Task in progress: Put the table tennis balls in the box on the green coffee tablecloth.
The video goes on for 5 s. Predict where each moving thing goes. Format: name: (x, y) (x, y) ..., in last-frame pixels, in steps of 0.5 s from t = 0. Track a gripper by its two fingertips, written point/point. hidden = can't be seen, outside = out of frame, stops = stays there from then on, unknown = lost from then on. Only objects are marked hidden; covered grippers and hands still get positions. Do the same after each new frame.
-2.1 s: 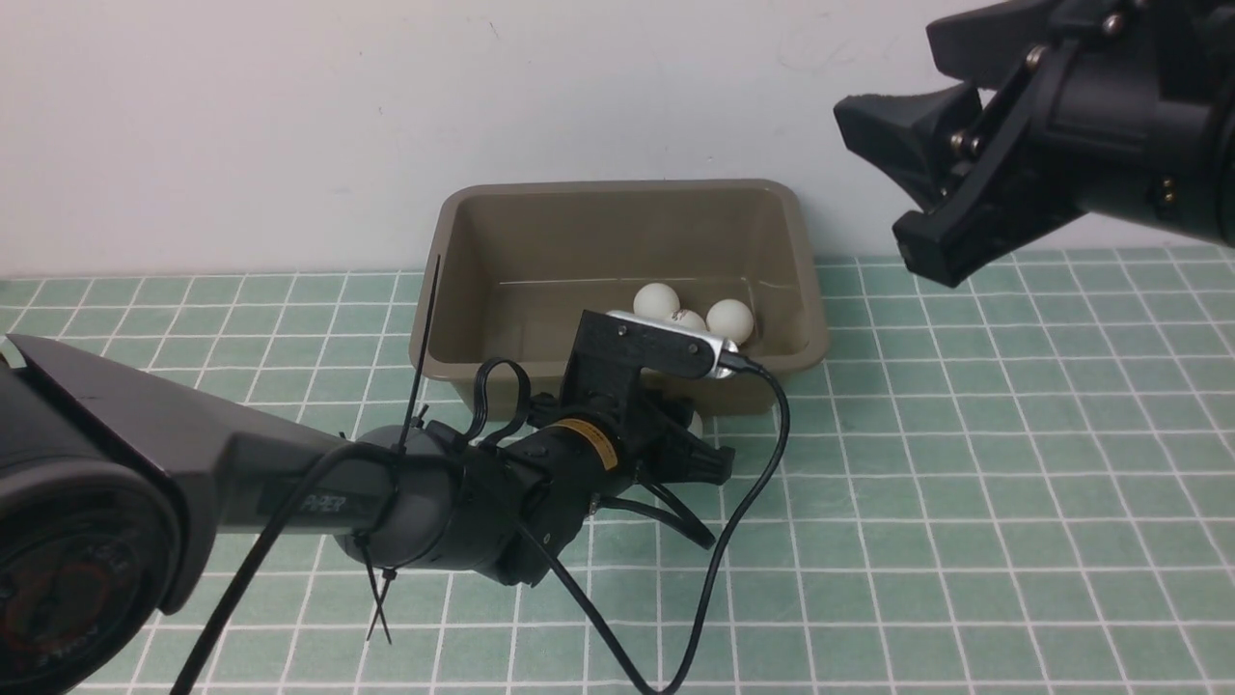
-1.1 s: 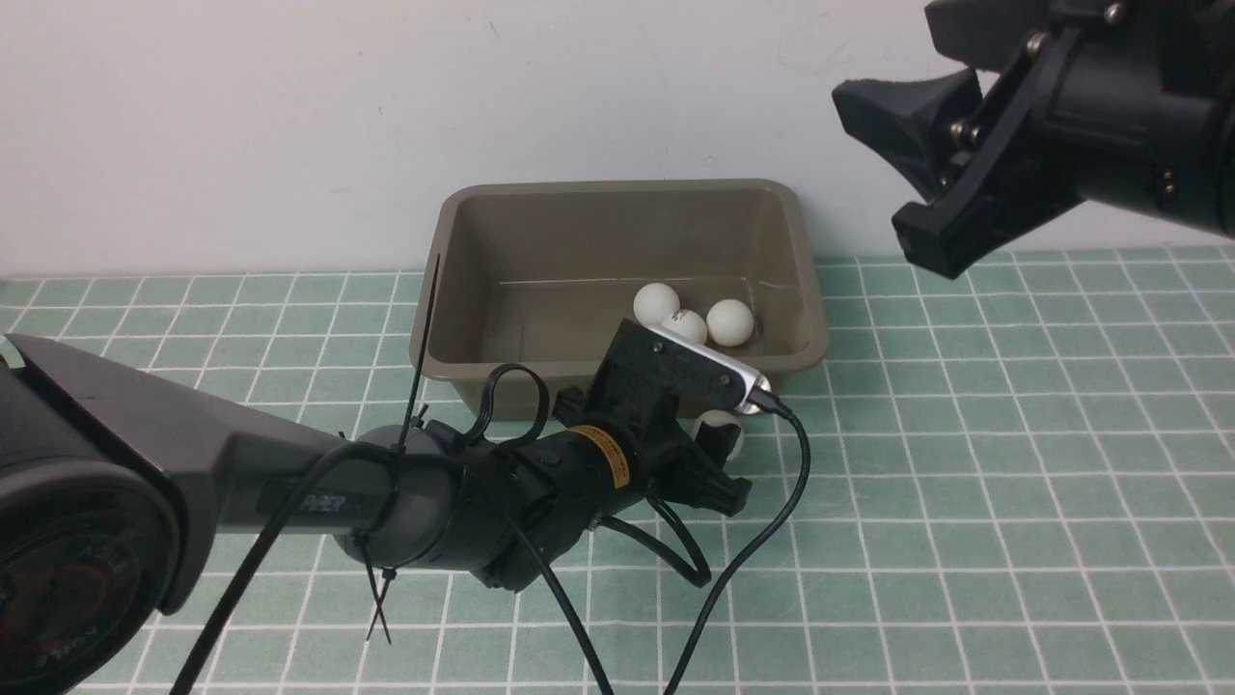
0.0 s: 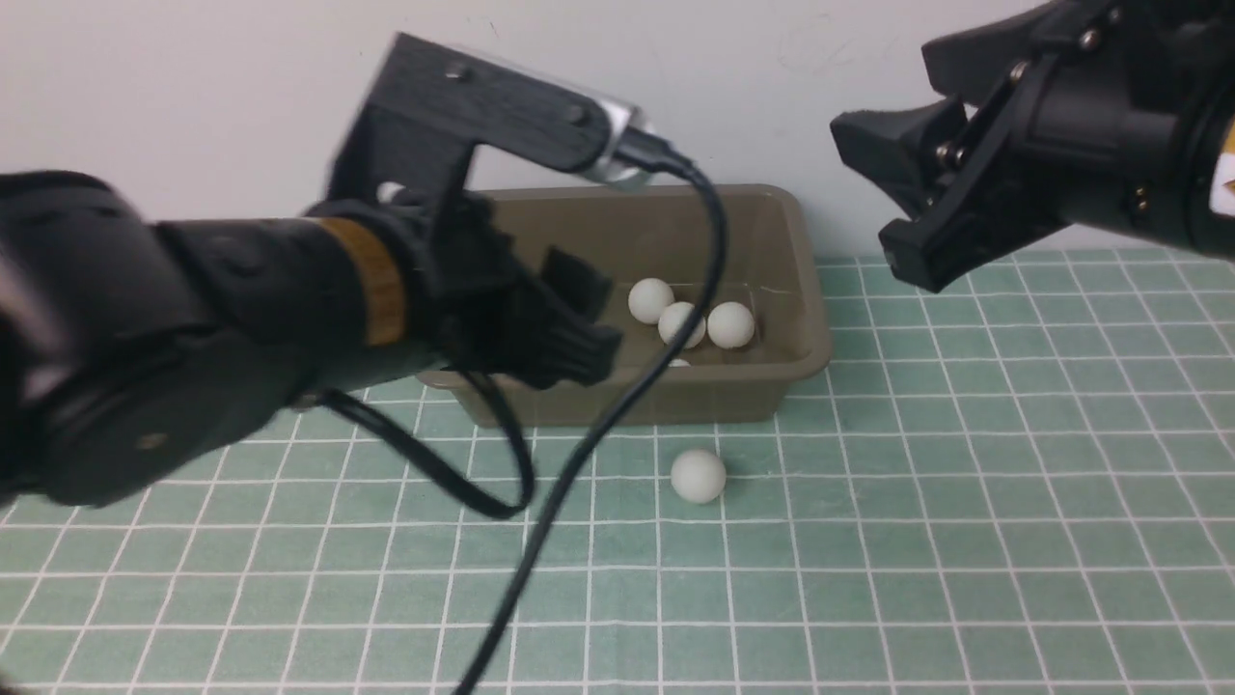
white table tennis ball: (697, 475) (685, 504) (694, 509) hidden hidden hidden (707, 297) (653, 279) (594, 310) (535, 387) (558, 387)
robot's left gripper: (459, 274)/(543, 309) (30, 266)/(151, 310) outside/(60, 313) outside/(72, 323) outside/(72, 323) outside/(72, 323) outside/(81, 310) outside/(88, 317) outside/(95, 322) outside/(98, 322) outside/(114, 297)
robot's right gripper: (853, 147)/(926, 90) (776, 315)/(835, 277) (725, 483)/(776, 453) (685, 501)/(747, 466) (674, 525)/(731, 492) (739, 457)/(782, 426) (680, 313)/(726, 281) (623, 292)/(663, 265) (613, 289)/(662, 257) (623, 262)/(678, 215) outside

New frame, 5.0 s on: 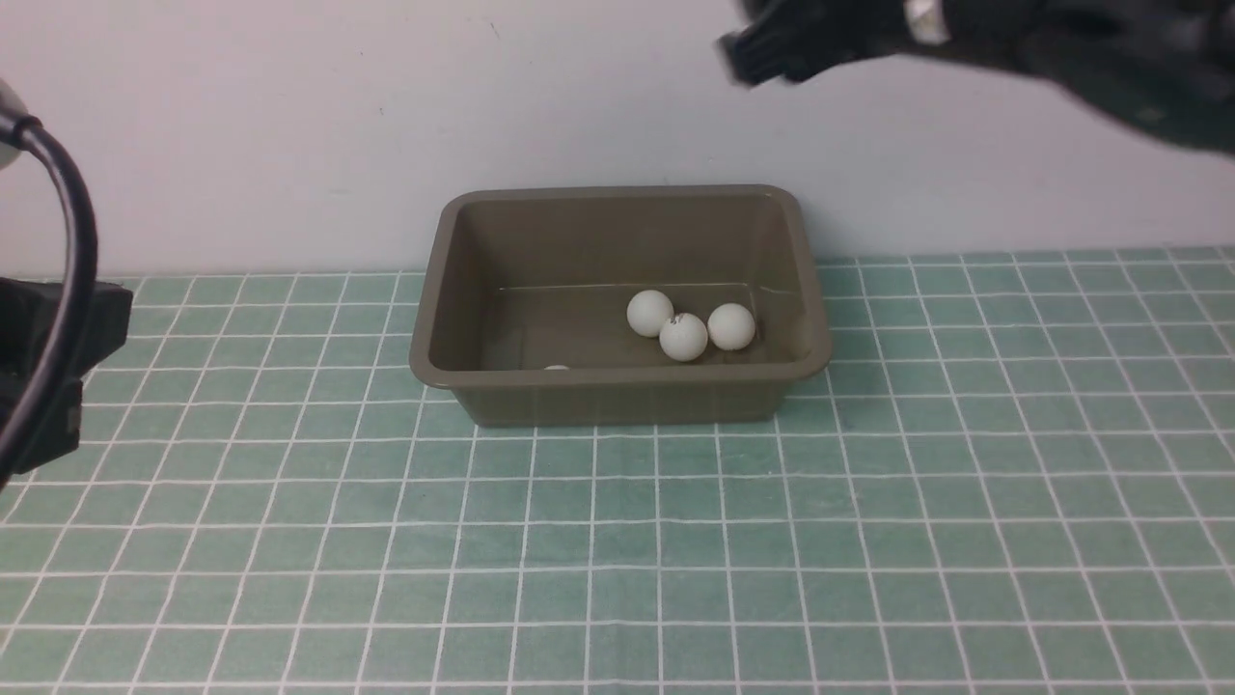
robot's left gripper: outside/(111, 300) (22, 222)/(146, 262) (59, 233)/(179, 274) (62, 231)/(182, 272) (82, 236)/(200, 275) (101, 250)/(217, 286) (101, 249)/(216, 286) (101, 249)/(216, 285) (102, 247)/(217, 284) (114, 226)/(229, 262) (115, 224)/(229, 259)
robot's right gripper: outside outside outside outside outside (1133, 491)/(1174, 453) (1112, 495)/(1154, 470) (1169, 549)/(1213, 533) stops

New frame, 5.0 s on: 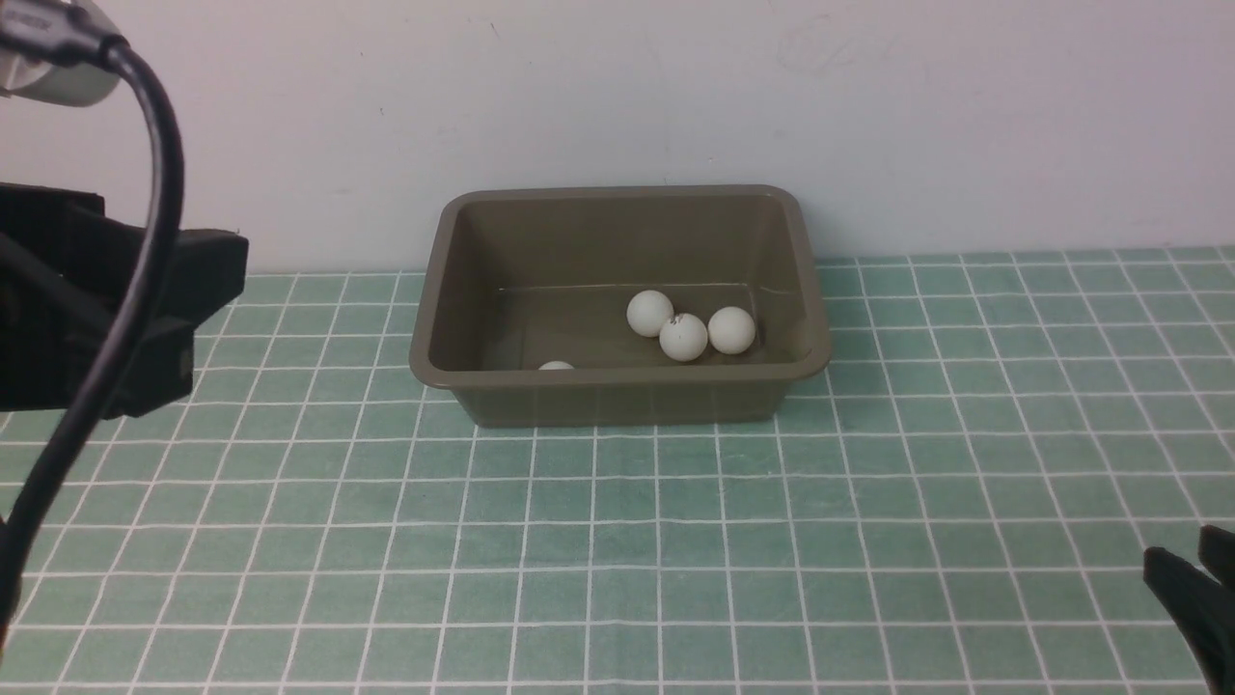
robot's left gripper: (112, 222)/(227, 257) outside outside/(46, 318) (80, 591)/(173, 610) (71, 683)/outside outside stops
robot's right gripper: (1166, 555)/(1210, 539) (1166, 555)/(1210, 539) (1166, 555)/(1210, 539) (1166, 555)/(1210, 539) (1166, 555)/(1210, 539) (1166, 555)/(1210, 539) (1166, 554)/(1210, 539) (1158, 557)/(1201, 542) (1158, 557)/(1201, 542) (1158, 557)/(1201, 541) (1123, 583)/(1161, 558)

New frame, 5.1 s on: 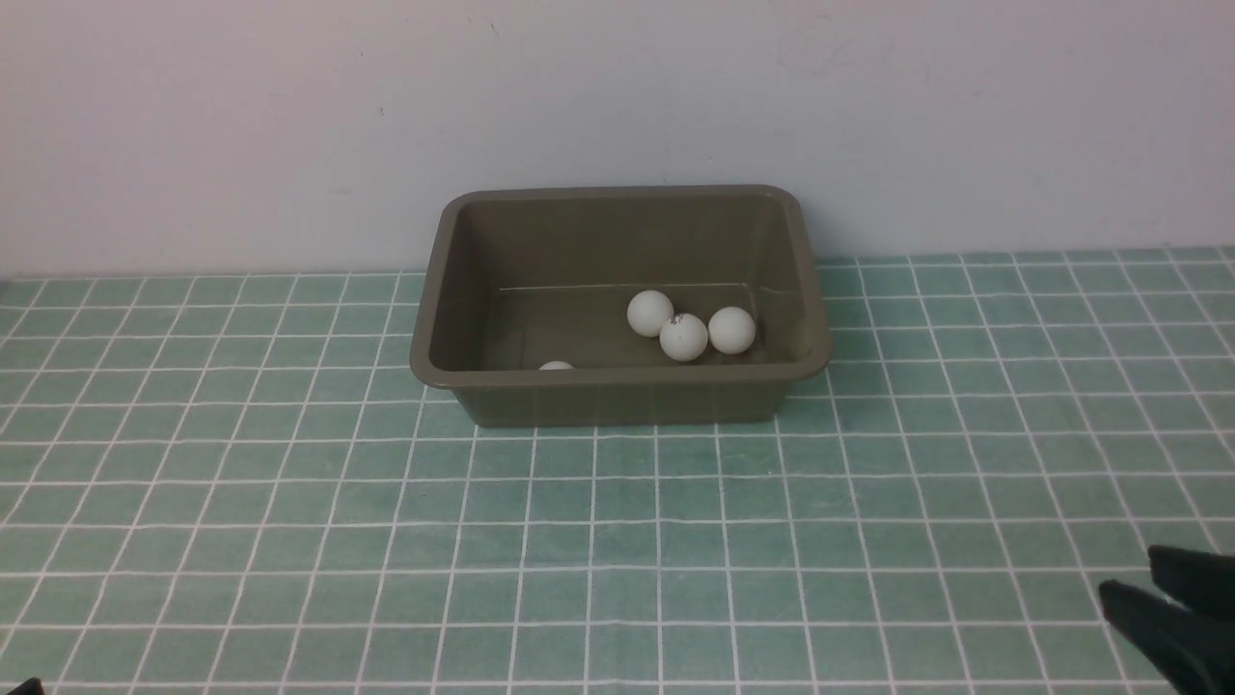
robot's right gripper: (1098, 618)/(1133, 587) outside/(1079, 693) outside outside outside outside stops

